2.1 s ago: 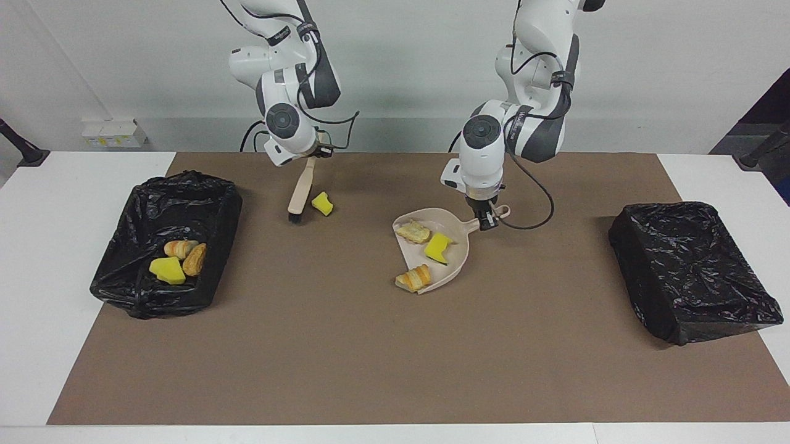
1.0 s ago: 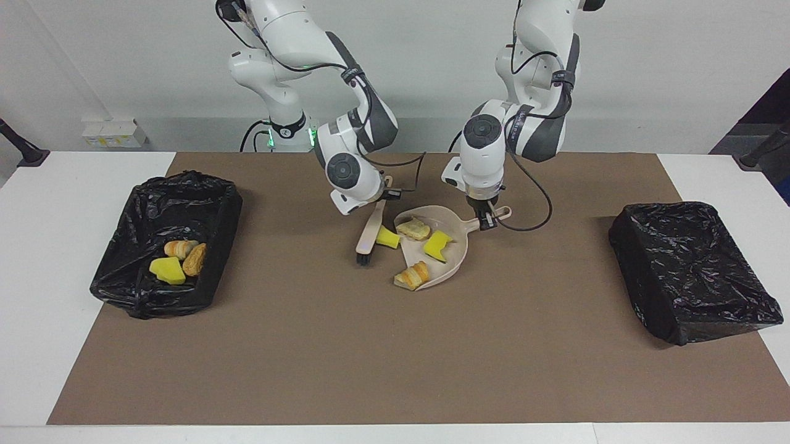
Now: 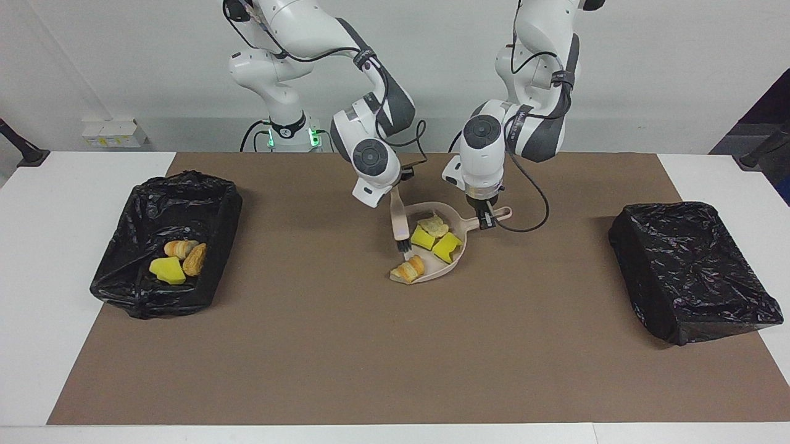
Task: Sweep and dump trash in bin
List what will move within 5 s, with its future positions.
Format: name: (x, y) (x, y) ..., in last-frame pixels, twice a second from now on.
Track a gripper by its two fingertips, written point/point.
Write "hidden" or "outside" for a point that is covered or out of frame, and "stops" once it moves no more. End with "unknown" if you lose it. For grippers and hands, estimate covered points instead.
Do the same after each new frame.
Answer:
beige hand brush: (399, 220) (369, 253) (388, 245) (397, 228) (375, 224) (389, 203) (409, 190) (421, 179) stops
beige dustpan: (437, 239) (437, 239) (438, 240) (447, 240) (466, 240) (512, 229) (576, 221) (664, 216) (722, 224) (741, 234) (756, 229)
small yellow sponge piece: (423, 238) (422, 238) (425, 235) (435, 231) (452, 232) (498, 222) (562, 213) (648, 208) (705, 216) (698, 232) (681, 240)
notched yellow sponge piece: (447, 247) (447, 247) (449, 244) (460, 241) (478, 242) (527, 233) (594, 224) (686, 217) (746, 224) (736, 237) (709, 247)
striped golden bread roll: (407, 269) (407, 269) (420, 263) (442, 254) (455, 253) (503, 244) (569, 236) (658, 230) (716, 239) (713, 255) (696, 270)
pale bread piece: (433, 226) (434, 225) (435, 224) (443, 222) (462, 222) (510, 211) (571, 202) (655, 196) (713, 204) (705, 218) (684, 223)
robot's left gripper: (480, 219)/(483, 228) (480, 219)/(483, 228) (480, 219)/(484, 228) (484, 223)/(487, 232) (502, 227)/(505, 237) (566, 215)/(570, 225) (647, 200)/(654, 210) (746, 182)/(755, 192) outside outside outside
robot's right gripper: (370, 188)/(378, 185) (347, 221)/(355, 218) (369, 208)/(377, 205) (358, 200)/(365, 195) (327, 187)/(335, 183) (368, 159)/(377, 157) (406, 145)/(414, 145) (413, 139)/(421, 138) stops

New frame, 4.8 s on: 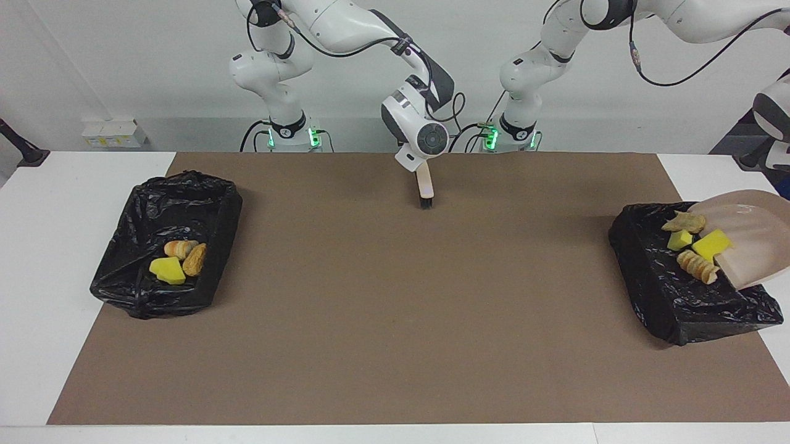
beige dustpan: (749, 236) (767, 219) (762, 210) (673, 240) (589, 264) (537, 276) (456, 277) (445, 279) (429, 274) stops
striped golden bread roll: (697, 266) (693, 276) (687, 279) stops
robot's left gripper: outside outside outside (730, 208)/(739, 218) (609, 228)/(619, 236) (506, 224)/(517, 228) (446, 226)/(457, 228) (432, 229)/(443, 231) (420, 224)/(438, 227) (467, 219)/(501, 219) (549, 192)/(589, 198)
robot's right gripper: (414, 141)/(421, 140) (414, 141)/(421, 140) (415, 143)/(422, 143) (411, 145)/(432, 143) (396, 161)/(427, 160) (336, 199)/(368, 198) (303, 214)/(339, 212) (267, 222)/(305, 221) (219, 224)/(260, 223) (170, 199)/(214, 198) (164, 166)/(208, 165)

